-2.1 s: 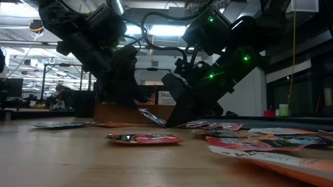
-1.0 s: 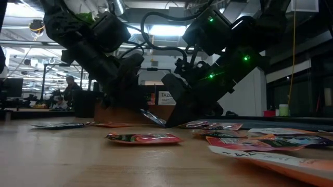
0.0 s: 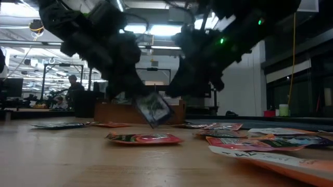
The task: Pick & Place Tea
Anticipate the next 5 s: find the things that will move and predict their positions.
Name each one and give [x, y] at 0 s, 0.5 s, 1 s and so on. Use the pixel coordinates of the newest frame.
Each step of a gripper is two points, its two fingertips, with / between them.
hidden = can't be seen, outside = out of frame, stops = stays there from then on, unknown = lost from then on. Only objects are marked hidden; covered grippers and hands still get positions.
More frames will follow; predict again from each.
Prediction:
dark blue tea packet: [154, 110] [135, 79] [122, 66] [120, 76] [118, 87] [118, 93] [118, 98] [119, 103] [119, 105] stops
robot's left gripper: [148, 92]/[148, 92] [129, 56]/[129, 56] [117, 52]/[117, 52] [117, 60]/[117, 60] [118, 75]/[118, 75] [118, 86]/[118, 86] [120, 92]/[120, 92] [120, 93]/[120, 93] [122, 94]/[122, 94] [122, 93]/[119, 94] [125, 82]/[123, 83]
robot's right gripper: [166, 90]/[170, 92] [175, 50]/[176, 51] [194, 53]/[194, 54] [196, 55]/[196, 56] [196, 55]/[196, 56] [196, 57]/[197, 58] stops

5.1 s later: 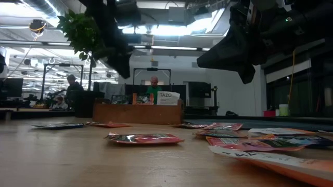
robot's left gripper: [128, 76]/[126, 78] [124, 49]/[123, 49] [110, 37]/[109, 37] [109, 41]/[109, 41] [118, 36]/[118, 35] [122, 31]/[122, 31] [126, 54]/[126, 54] [127, 61]/[127, 61] stops
robot's right gripper: [197, 58]/[197, 60] [197, 59]/[197, 60] [195, 52]/[195, 52] [194, 63]/[194, 64] [217, 84]/[217, 84] [227, 78]/[227, 78] [240, 77]/[240, 78] [240, 78]/[244, 84] [246, 93]/[254, 104] [237, 100]/[246, 113] [229, 112]/[239, 124]

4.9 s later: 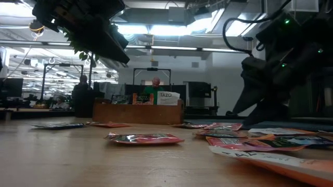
orange peach tea packet: [222, 127] [216, 127] [214, 127] [214, 127] [213, 127] [210, 127] [206, 128] [204, 128] [202, 127] stops
robot's left gripper: [127, 60]/[127, 60] [127, 60]/[127, 60] [127, 61]/[127, 60] [127, 61]/[127, 60] [126, 60]/[126, 60] [126, 60]/[126, 60] [126, 60]/[126, 60] [131, 55]/[130, 54] stops
robot's right gripper: [232, 110]/[241, 123] [225, 111]/[234, 123] [224, 109]/[234, 122] [224, 106]/[233, 121] [224, 107]/[234, 123] [215, 110]/[226, 124] [209, 102]/[220, 118] [206, 102]/[206, 103] [208, 121]/[208, 121] [197, 109]/[197, 109] [206, 118]/[206, 118]

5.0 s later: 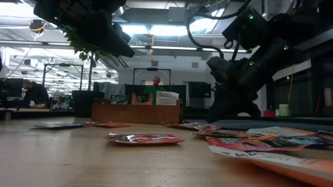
orange peach tea packet: [201, 127] [201, 126] [199, 127] [197, 127] [196, 127] [194, 127] [193, 127] [193, 126] [193, 124] [189, 113] [173, 68]
robot's left gripper: [133, 54]/[132, 54] [133, 54]/[132, 54] [137, 57]/[135, 56] [149, 82]/[145, 86] [172, 101]/[166, 110] [173, 116]/[168, 128] [174, 116]/[169, 127] [176, 118]/[172, 126] [178, 120]/[177, 120] [176, 111]/[176, 111] [150, 53]/[149, 53]
robot's right gripper: [205, 118]/[206, 118] [209, 122]/[209, 123] [205, 125]/[206, 125] [204, 124]/[205, 124] [203, 122]/[203, 122] [200, 119]/[200, 119] [202, 123]/[202, 124] [201, 123]/[202, 123] [201, 123]/[202, 123] [200, 108]/[200, 108] [195, 75]/[195, 76]

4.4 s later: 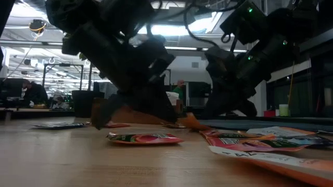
orange peach tea packet: [193, 122] [176, 77] [160, 33] [171, 47] [183, 61] [190, 69] [192, 66] [190, 64] [191, 61] [191, 72] [190, 68]
robot's left gripper: [176, 118]/[176, 118] [156, 66]/[156, 66] [144, 28]/[144, 28] [142, 26]/[142, 26] [162, 48]/[162, 48] [176, 57]/[176, 57] [175, 56]/[175, 56] [176, 55]/[176, 55] [181, 40]/[178, 46] [174, 30]/[170, 38] [156, 49]/[156, 49]
robot's right gripper: [200, 114]/[200, 114] [197, 81]/[197, 81] [190, 64]/[190, 65] [186, 20]/[184, 27] [191, 27]/[182, 48] [198, 46]/[189, 66] [201, 48]/[191, 67] [195, 59]/[195, 60] [197, 56]/[197, 58] [196, 69]/[195, 70] [196, 63]/[195, 64]

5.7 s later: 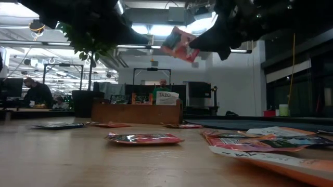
orange peach tea packet: [181, 45] [180, 25] [181, 15] [182, 12] [183, 12] [183, 12] [183, 12] [184, 12] [160, 20] [141, 52] [137, 77]
robot's left gripper: [148, 41]/[147, 41] [158, 23]/[158, 21] [160, 19]/[160, 11] [164, 12]/[164, 2] [170, 13]/[171, 4] [171, 10]/[172, 6] [172, 9]/[172, 7] [172, 6]/[172, 6] [150, 11]/[150, 11] [134, 49]/[134, 49] [130, 69]/[130, 69]
robot's right gripper: [189, 42]/[189, 43] [188, 18]/[188, 19] [188, 13]/[188, 14] [188, 11]/[188, 12] [188, 11]/[188, 11] [188, 11]/[188, 11] [188, 9]/[188, 10] [188, 9]/[188, 11] [188, 3]/[189, 12] [184, 34]/[184, 36] [168, 54]/[168, 54]

